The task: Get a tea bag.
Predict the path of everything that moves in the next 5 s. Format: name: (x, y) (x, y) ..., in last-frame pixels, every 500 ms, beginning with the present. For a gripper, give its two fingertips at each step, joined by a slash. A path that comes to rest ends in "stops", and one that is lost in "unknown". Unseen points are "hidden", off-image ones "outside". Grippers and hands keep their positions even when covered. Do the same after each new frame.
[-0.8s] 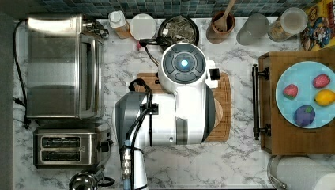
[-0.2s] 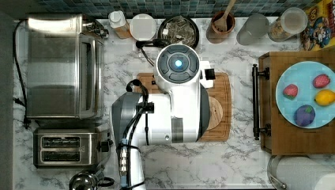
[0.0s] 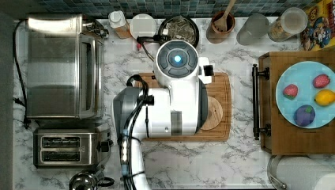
gripper: (173, 83)/(169, 80) (176, 72)/(169, 65) (187, 57)/(170, 39) (186, 56)/(170, 37) (184, 44)/(169, 25) (188, 45)/(173, 26) (188, 42)/(173, 23) (180, 35)/(167, 18) (176, 26)/(172, 21) (178, 25)/(175, 22) (179, 30)/(175, 26)

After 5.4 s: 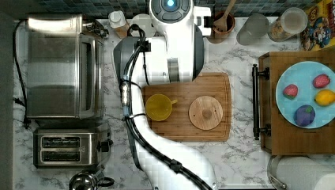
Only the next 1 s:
gripper: (177, 37)/(173, 33) (175, 65)/(172, 62) (181, 78)/(177, 74)

